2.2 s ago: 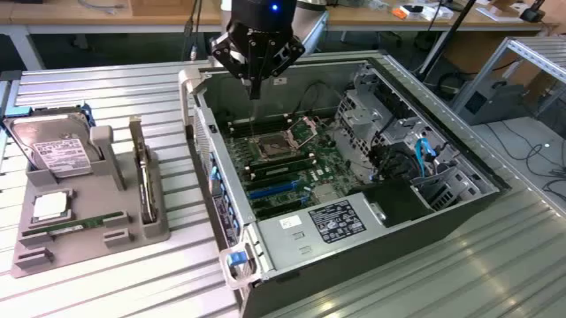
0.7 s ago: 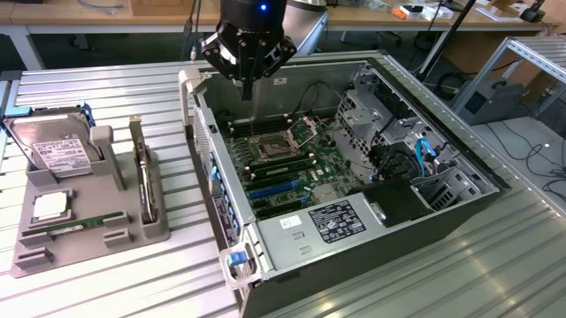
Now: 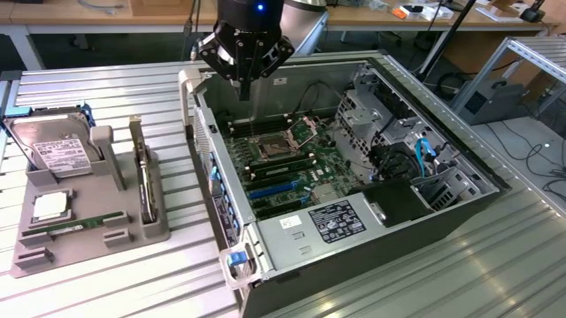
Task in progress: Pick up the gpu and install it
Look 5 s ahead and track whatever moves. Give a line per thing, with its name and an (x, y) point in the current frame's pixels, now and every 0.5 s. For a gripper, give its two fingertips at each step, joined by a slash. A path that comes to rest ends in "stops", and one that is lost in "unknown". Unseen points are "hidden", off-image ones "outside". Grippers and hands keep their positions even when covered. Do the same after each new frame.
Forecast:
gripper: (243, 98)/(243, 98) (242, 98)/(241, 98) (239, 98)/(239, 98) (237, 99)/(237, 99) (236, 99)/(235, 99) (234, 99)/(234, 99) (233, 99)/(233, 99) stops

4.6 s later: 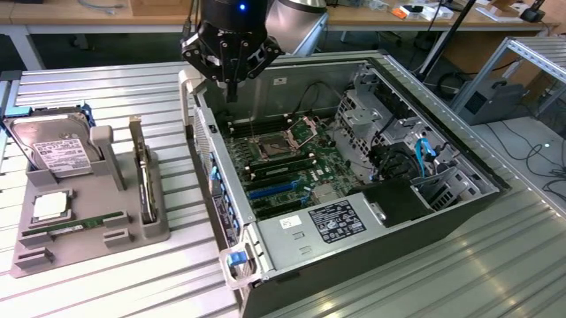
gripper: (230, 99)/(230, 99) (229, 100)/(229, 100) (227, 100)/(226, 100) (224, 100)/(224, 100) (222, 100)/(221, 100) (220, 101)/(219, 101) (217, 101)/(217, 101) (215, 101)/(215, 101) (213, 101)/(213, 101) stops

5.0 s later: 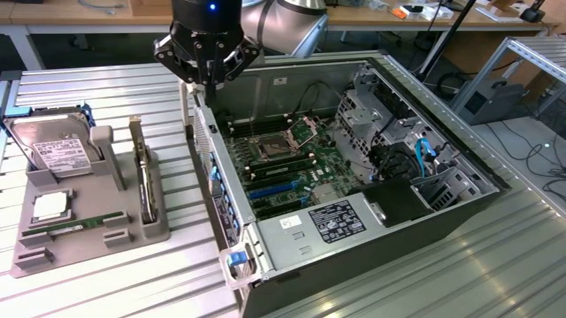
gripper: (210, 102)/(210, 102) (207, 102)/(206, 102) (205, 102)/(205, 102) (202, 103)/(201, 103) (198, 103)/(197, 103) (194, 104)/(194, 104) (191, 104)/(191, 104) (187, 104)/(187, 104) (183, 105)/(183, 105) (175, 106)/(174, 106) (169, 107)/(168, 107)

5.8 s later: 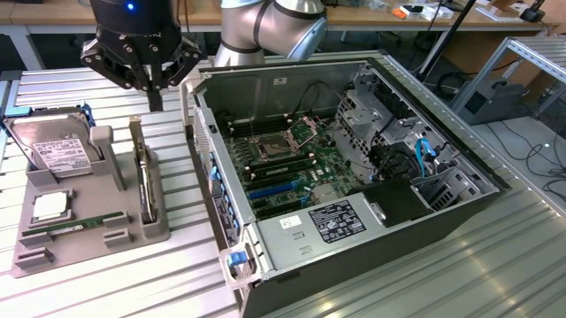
gripper: (157, 108)/(156, 108) (150, 109)/(149, 109) (140, 110)/(140, 110) (134, 111)/(134, 111) (131, 111)/(131, 111) (131, 111)/(131, 111) (131, 111)/(131, 111) (138, 111)/(124, 112) (144, 110)/(117, 112) stops

